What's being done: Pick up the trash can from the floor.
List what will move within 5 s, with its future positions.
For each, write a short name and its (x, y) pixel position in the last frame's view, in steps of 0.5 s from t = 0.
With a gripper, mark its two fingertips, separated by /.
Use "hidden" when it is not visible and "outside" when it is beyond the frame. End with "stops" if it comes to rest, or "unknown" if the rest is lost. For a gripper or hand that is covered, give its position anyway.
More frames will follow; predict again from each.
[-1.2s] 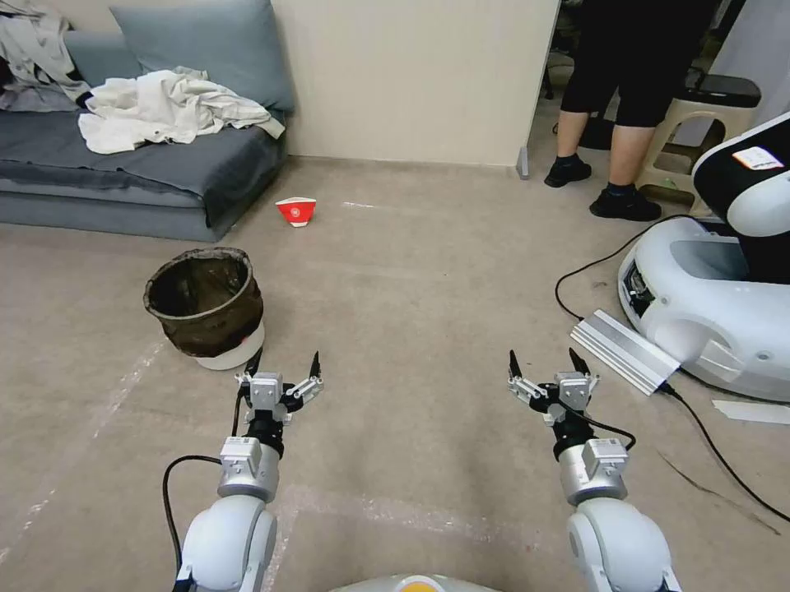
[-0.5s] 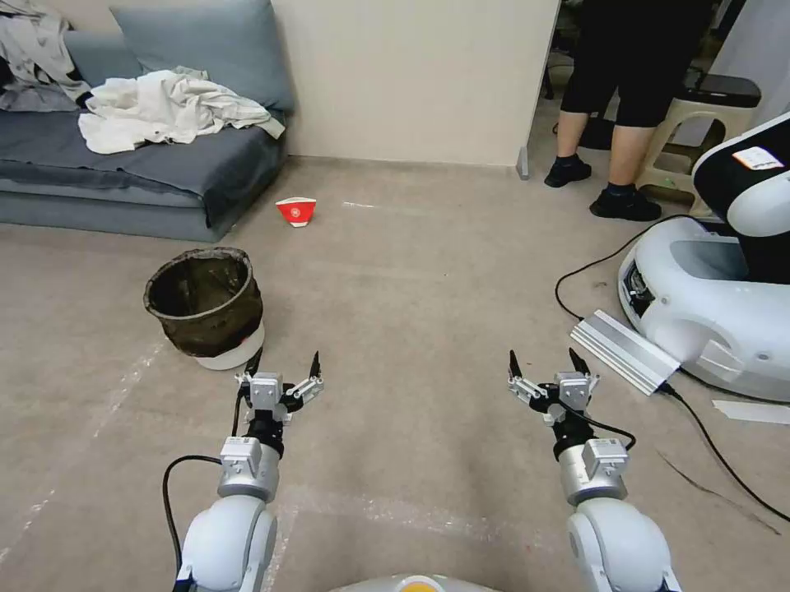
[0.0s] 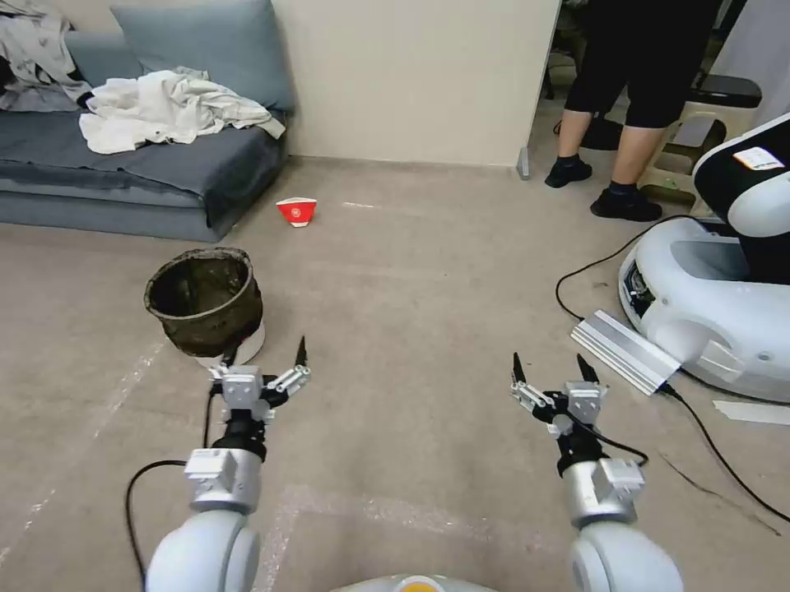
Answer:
trash can with dark liner: (207, 308) (207, 308) (208, 308) (240, 298) (284, 287) (318, 279) (319, 289) (310, 319) (301, 356) (291, 395) (291, 392)
robot's left gripper: (240, 335)/(305, 337) (210, 332)/(284, 332) (206, 346)/(279, 345) (208, 346)/(280, 345) (206, 345)/(279, 344) (206, 346)/(278, 345) (206, 347)/(278, 346) (207, 348)/(279, 346) (208, 349)/(279, 347) (191, 343)/(262, 339) (190, 359)/(250, 349)
robot's right gripper: (579, 351)/(516, 350) (607, 354)/(536, 348) (609, 357)/(540, 352) (609, 357)/(540, 351) (613, 358)/(543, 352) (610, 359)/(540, 353) (607, 359)/(539, 354) (608, 361)/(539, 355) (604, 362)/(537, 356) stops

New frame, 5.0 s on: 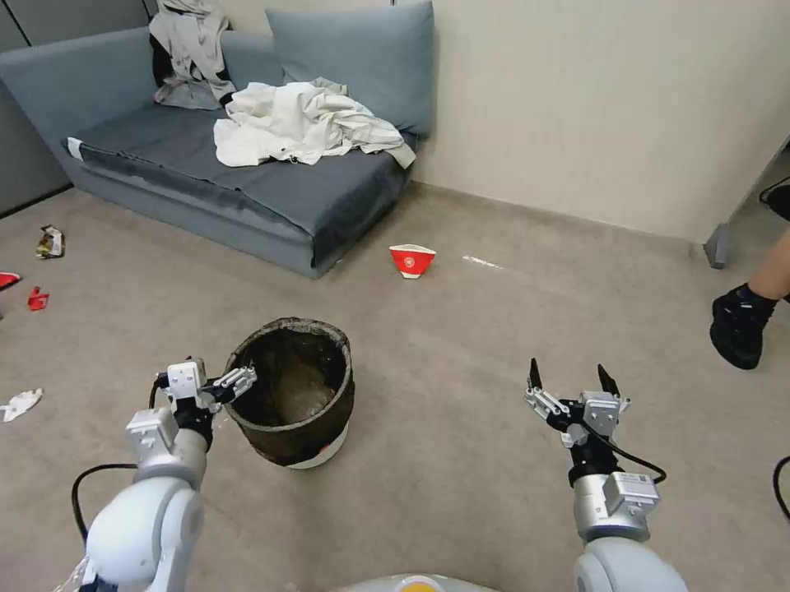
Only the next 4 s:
trash can with dark liner: (291, 392) (291, 392) (291, 392) (298, 388) (309, 382) (320, 376) (333, 365) stops
robot's left gripper: (190, 359)/(250, 349) (203, 374)/(257, 360) (208, 386)/(259, 371) (223, 386)/(249, 377) (232, 382)/(236, 381) (257, 360)/(260, 359) (269, 339)/(272, 339) stops

